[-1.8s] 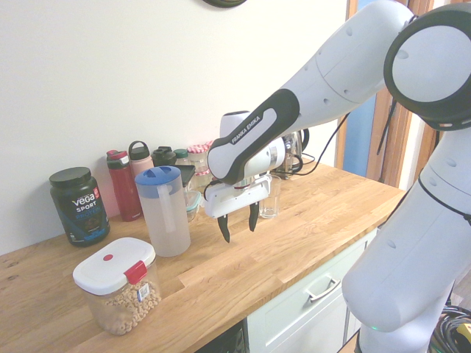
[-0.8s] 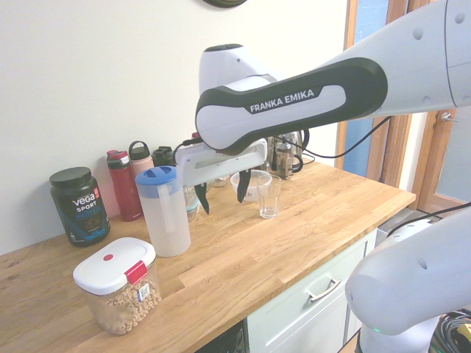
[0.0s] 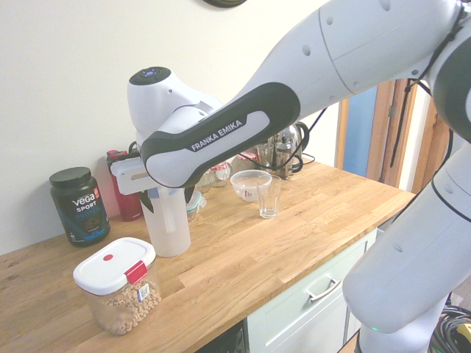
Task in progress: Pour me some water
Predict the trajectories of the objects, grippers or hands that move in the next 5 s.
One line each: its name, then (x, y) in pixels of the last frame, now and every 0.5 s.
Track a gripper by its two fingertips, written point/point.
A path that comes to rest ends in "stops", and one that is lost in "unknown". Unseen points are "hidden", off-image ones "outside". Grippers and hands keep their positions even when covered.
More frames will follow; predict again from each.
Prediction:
translucent pitcher with blue lid: (164, 211) (164, 211) (164, 211) (161, 208) (165, 203) (212, 192) (259, 187) (298, 180) (309, 170) (312, 164) (309, 167)
robot gripper: (153, 213)/(186, 204) (154, 212)/(180, 205) (156, 212)/(173, 207) (160, 206)/(173, 202) (171, 197)/(182, 191) (227, 177)/(237, 165) (279, 168)/(284, 158) (318, 159)/(318, 151) (323, 150)/(321, 143) (323, 144)/(320, 139) (316, 147)/(313, 142)

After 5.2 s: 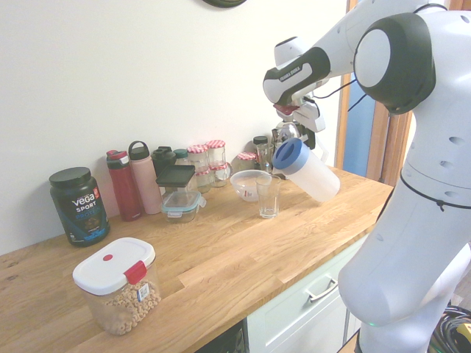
translucent pitcher with blue lid: (306, 169) (304, 165) (301, 165) (299, 165) (298, 155) (297, 150) (311, 145) (283, 154) (240, 166) (199, 200) (187, 218)
robot gripper: (312, 149)/(309, 144) (307, 146)/(304, 141) (304, 149)/(301, 144) (301, 151)/(298, 146) (307, 139)/(304, 134) (312, 132)/(312, 126) (330, 130)/(332, 125) (304, 140)/(309, 133) (261, 153)/(271, 145) (220, 189)/(229, 178) (205, 213)/(216, 201)

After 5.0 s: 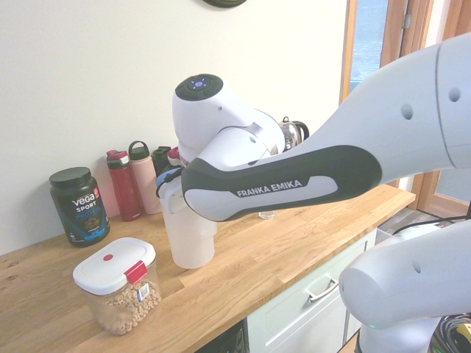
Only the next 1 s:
robot gripper: (205, 213)/(216, 201) (198, 208)/(209, 199) (196, 206)/(207, 197)

